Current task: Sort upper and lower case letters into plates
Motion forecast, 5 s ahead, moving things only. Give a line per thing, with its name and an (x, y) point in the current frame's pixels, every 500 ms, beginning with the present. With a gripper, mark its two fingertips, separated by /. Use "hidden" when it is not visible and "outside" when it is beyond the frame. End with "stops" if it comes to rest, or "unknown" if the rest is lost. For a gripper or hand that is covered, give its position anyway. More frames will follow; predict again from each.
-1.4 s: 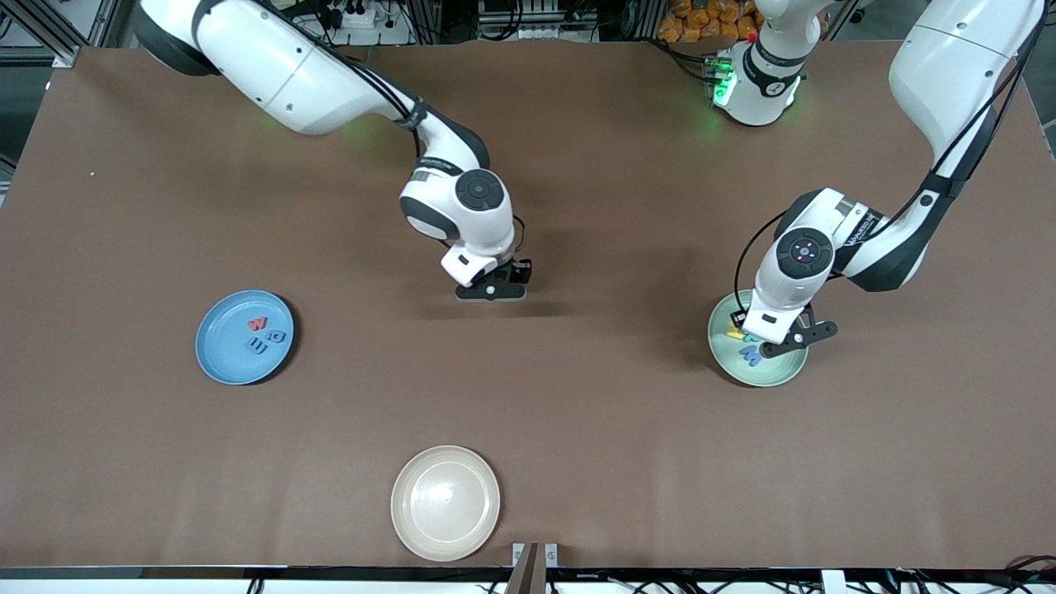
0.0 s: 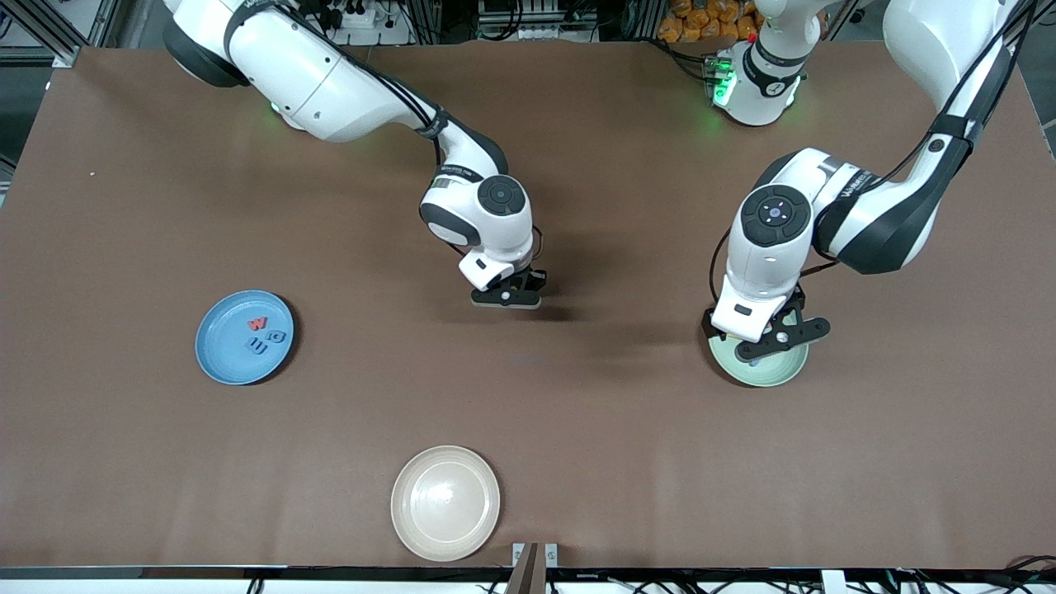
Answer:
robot's left gripper: (724, 336)/(775, 319) (720, 335)/(771, 319) (721, 336)/(772, 319) (720, 336)/(771, 320) (716, 336)/(767, 319) (717, 338)/(768, 321) (719, 342)/(770, 324) (729, 353)/(783, 336) (754, 357)/(814, 348) (873, 318)/(941, 317) (919, 274)/(989, 276)
robot's right gripper: (507, 297)/(520, 297) (475, 314)/(488, 312) (406, 341)/(420, 336) (339, 349)/(353, 341) (263, 353)/(276, 343) (223, 349)/(235, 339) (198, 357)/(223, 336) (190, 355)/(221, 330) (179, 355)/(215, 329) (129, 329)/(184, 297) (62, 293)/(134, 265)

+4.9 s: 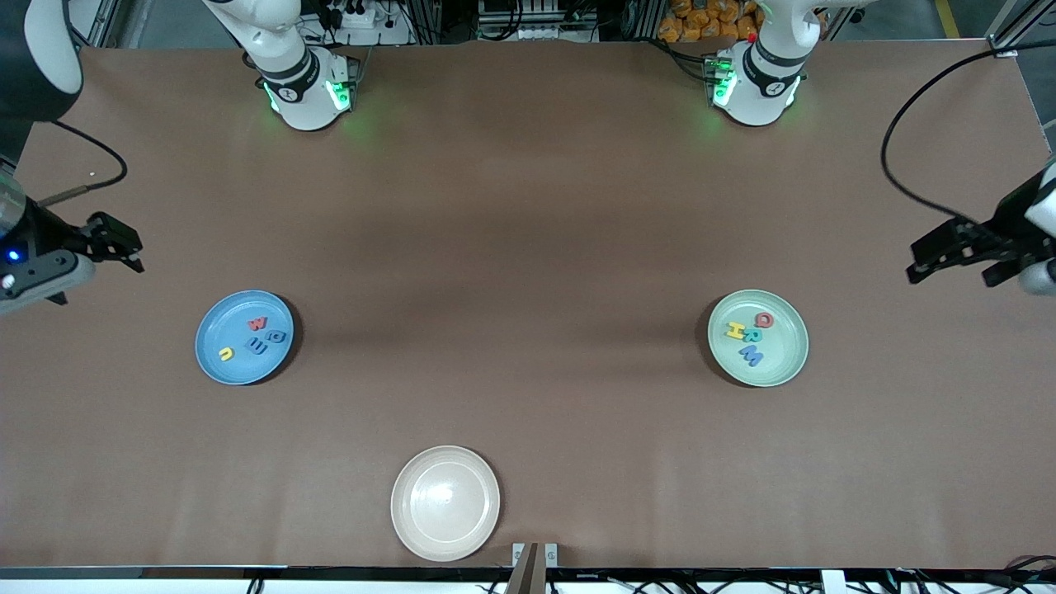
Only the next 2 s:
robot's left gripper: (912, 280)/(982, 282) (923, 255)/(990, 258) (919, 253)/(985, 257) (921, 250)/(990, 253) (926, 238)/(997, 239)
robot's right gripper: (69, 298)/(139, 269) (58, 266)/(132, 245) (64, 228)/(140, 220) (55, 214)/(129, 213) (29, 211)/(98, 214)

